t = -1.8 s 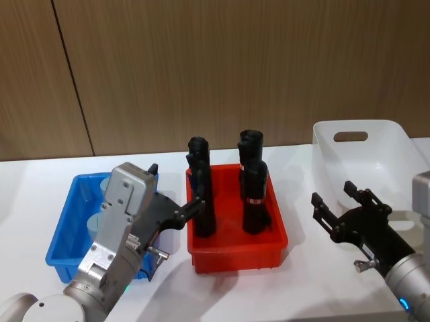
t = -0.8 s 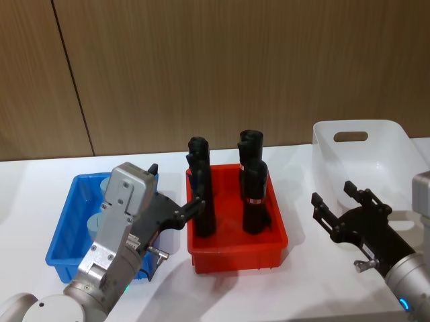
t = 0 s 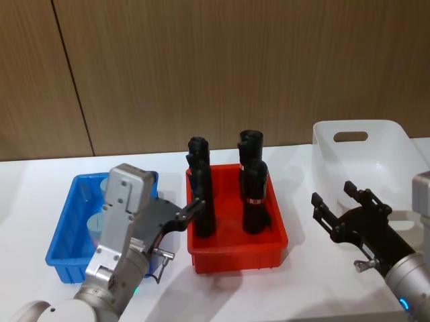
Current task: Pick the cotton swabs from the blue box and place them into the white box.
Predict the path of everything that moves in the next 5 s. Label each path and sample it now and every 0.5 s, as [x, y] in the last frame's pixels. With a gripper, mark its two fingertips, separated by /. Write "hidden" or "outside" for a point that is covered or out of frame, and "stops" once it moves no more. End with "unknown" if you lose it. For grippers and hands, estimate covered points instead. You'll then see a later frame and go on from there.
robot's left gripper: [152, 180]/[197, 194] [117, 195]/[162, 200] [80, 206]/[125, 207] [65, 215]/[109, 215] [64, 214]/[105, 214] [65, 208]/[106, 209] [66, 206]/[107, 207] [71, 211]/[111, 212] [75, 222]/[114, 222] [80, 225]/[117, 225] [84, 224]/[119, 225]

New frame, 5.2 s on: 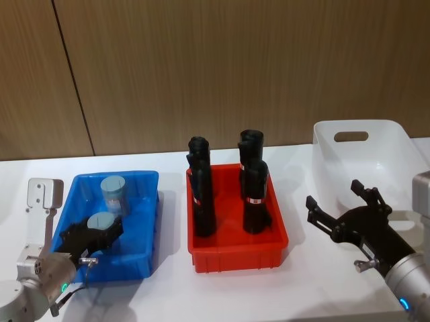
cotton swab jar with blue lid: [104, 233] [107, 225] [114, 207] [134, 174] [171, 156] [208, 150] [227, 150] [228, 144] [228, 141] [233, 144] [239, 148]
robot's left gripper: [89, 224]/[118, 225] [93, 222]/[118, 223] [97, 196]/[122, 199] [118, 160]/[145, 168] [157, 139]/[183, 151] [201, 130]/[224, 148] [220, 128]/[241, 148] [217, 123]/[237, 141] [215, 118]/[236, 133] [224, 124]/[244, 137] [231, 127]/[250, 141]

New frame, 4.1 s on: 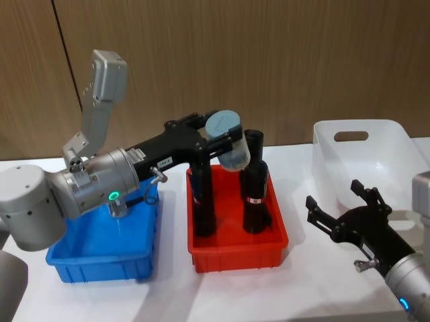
cotton swab jar with blue lid: [228, 140] [235, 145] [241, 149] stops
robot's left gripper: [216, 118]/[237, 133] [226, 125]/[246, 138] [231, 128]/[251, 141] stops
robot's right gripper: [309, 198]/[352, 182] [309, 198]/[352, 182] [307, 199]/[350, 183] [291, 205]/[331, 182] [275, 198]/[313, 170] [263, 190]/[298, 160] [252, 188]/[286, 156] [244, 182]/[278, 151] [238, 174]/[271, 143] [233, 170]/[263, 141] [233, 164]/[254, 143]

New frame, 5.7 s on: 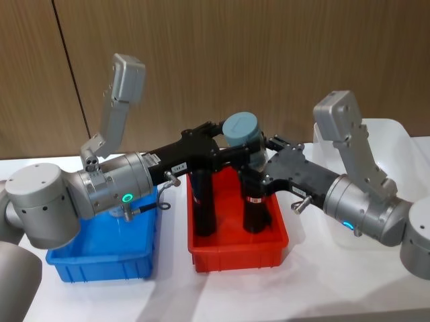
cotton swab jar with blue lid: [245, 143] [248, 143] [261, 147] [291, 147] [331, 139] [361, 180] [379, 209] [393, 209] [401, 209] stops
robot's left gripper: [230, 128]/[256, 146] [228, 127]/[257, 146] [228, 126]/[257, 146] [228, 126]/[257, 146] [228, 126]/[257, 146] [228, 126]/[257, 146] [228, 126]/[257, 146] [228, 126]/[257, 146] [228, 126]/[257, 146] [221, 134]/[252, 154] [202, 149]/[237, 170]
robot's right gripper: [233, 159]/[254, 138] [234, 158]/[256, 137] [246, 163]/[268, 144] [278, 162]/[300, 147] [320, 150]/[343, 139] [346, 151]/[373, 141] [350, 158]/[385, 145] [352, 158]/[387, 146] [353, 158]/[388, 146] [348, 162]/[384, 150] [338, 172]/[374, 158]

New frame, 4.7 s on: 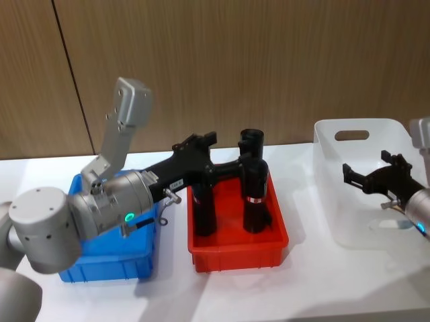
robot's left gripper: [213, 140]/[246, 161] [195, 153]/[231, 174] [177, 163]/[217, 184] [159, 170]/[202, 190] [155, 171]/[199, 191] stops
robot's right gripper: [345, 166]/[380, 153] [333, 176]/[370, 162] [321, 187]/[361, 172] [311, 197]/[353, 181] [309, 198]/[352, 182] [308, 199]/[351, 183] [297, 204]/[336, 187] [301, 205]/[334, 187] [294, 199]/[322, 181] [273, 198]/[298, 177] [259, 198]/[282, 177]

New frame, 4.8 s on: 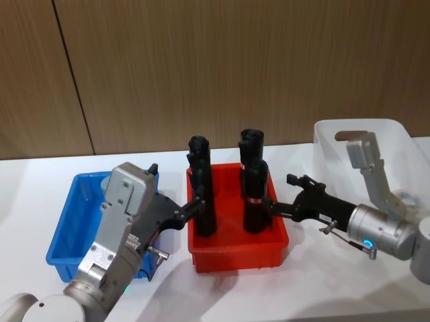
black garbage bag roll: [255, 197] [255, 197] [255, 197] [255, 195] [254, 189] [253, 183] [264, 156] [288, 115] [325, 87] [362, 105] [377, 181]
robot's right gripper: [263, 198]/[287, 177] [254, 196]/[278, 176] [249, 192]/[273, 172] [244, 190]/[267, 171] [242, 187]/[257, 174] [243, 179]/[253, 171] [252, 147]/[261, 140] [283, 98]/[293, 92] [322, 68]/[334, 62] [353, 73]/[372, 65] [360, 82]/[395, 70]

